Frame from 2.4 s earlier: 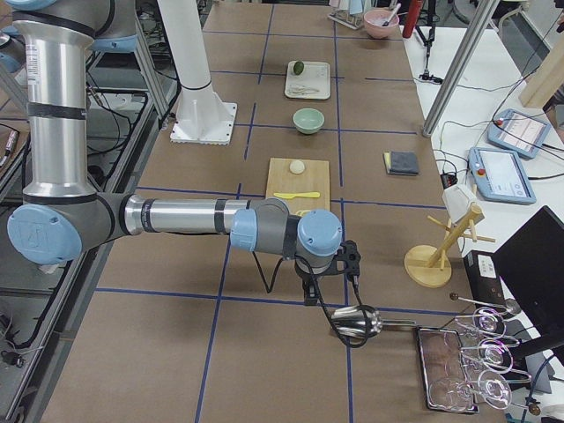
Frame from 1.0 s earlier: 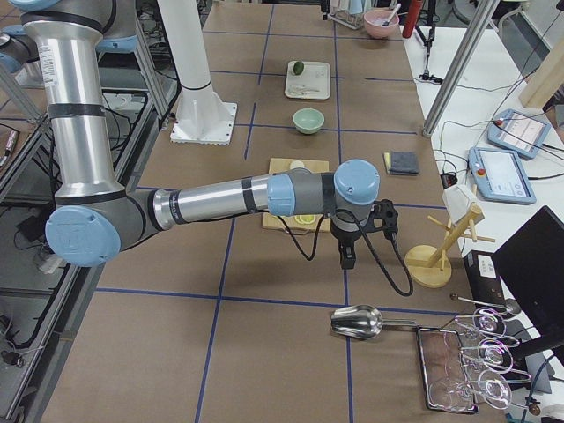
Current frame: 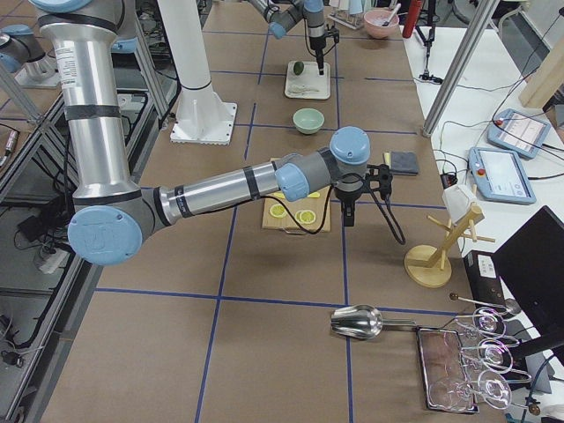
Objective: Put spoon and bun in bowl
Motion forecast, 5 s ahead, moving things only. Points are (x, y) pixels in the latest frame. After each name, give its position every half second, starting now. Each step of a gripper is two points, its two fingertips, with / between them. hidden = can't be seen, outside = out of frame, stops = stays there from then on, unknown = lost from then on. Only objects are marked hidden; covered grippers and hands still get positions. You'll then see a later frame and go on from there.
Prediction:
white spoon: (303, 89) (303, 89) (303, 89) (303, 89) (304, 87) (306, 81) (313, 86) (317, 95) (318, 107) (318, 112) (317, 116)
robot's left gripper: (319, 65)/(320, 73) (309, 81)/(310, 90) (307, 85)/(308, 93) (307, 87)/(308, 92) (307, 88)/(308, 91) (310, 81)/(310, 83) (317, 82)/(318, 84) (323, 93)/(325, 94) (321, 106)/(323, 107) (318, 109)/(320, 110) (316, 103)/(323, 109)
robot's right gripper: (346, 194)/(347, 222) (338, 176)/(339, 201) (335, 170)/(334, 194) (332, 166)/(331, 190) (328, 160)/(328, 183) (324, 147)/(323, 168) (313, 140)/(312, 158) (308, 148)/(307, 165) (306, 151)/(305, 168) (304, 152)/(303, 169) (301, 156)/(300, 172)

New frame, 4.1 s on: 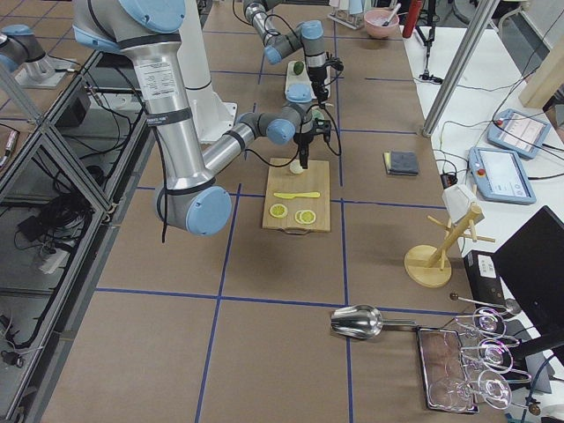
white round bun: (297, 167) (297, 167) (297, 167) (298, 163) (300, 157) (302, 150) (307, 133) (313, 117) (312, 114) (311, 113) (309, 117)
robot's left gripper: (320, 107)/(322, 108) (318, 108)/(320, 111) (316, 102)/(323, 109) (318, 101)/(325, 107) (321, 96)/(329, 102) (328, 73)/(334, 80) (334, 53)/(337, 62) (342, 28)/(341, 40) (348, 6)/(344, 18) outside/(345, 6) outside
robot's right gripper: (306, 151)/(305, 168) (304, 153)/(303, 169) (301, 157)/(300, 173) (299, 158)/(298, 173) (299, 164)/(298, 167) (301, 154)/(301, 156) (309, 132)/(309, 133) (314, 114)/(314, 116) (312, 111)/(312, 113) (312, 105)/(311, 115) (312, 101)/(311, 117)

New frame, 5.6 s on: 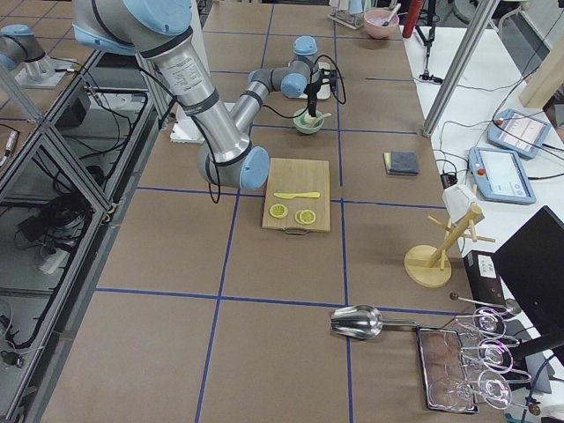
robot's right gripper: (315, 100)/(314, 116) (321, 110)/(321, 128) (332, 131)/(333, 150) (333, 182)/(339, 205) (331, 246)/(340, 275) (326, 279)/(334, 311) (316, 284)/(318, 317) (312, 278)/(313, 311) stops

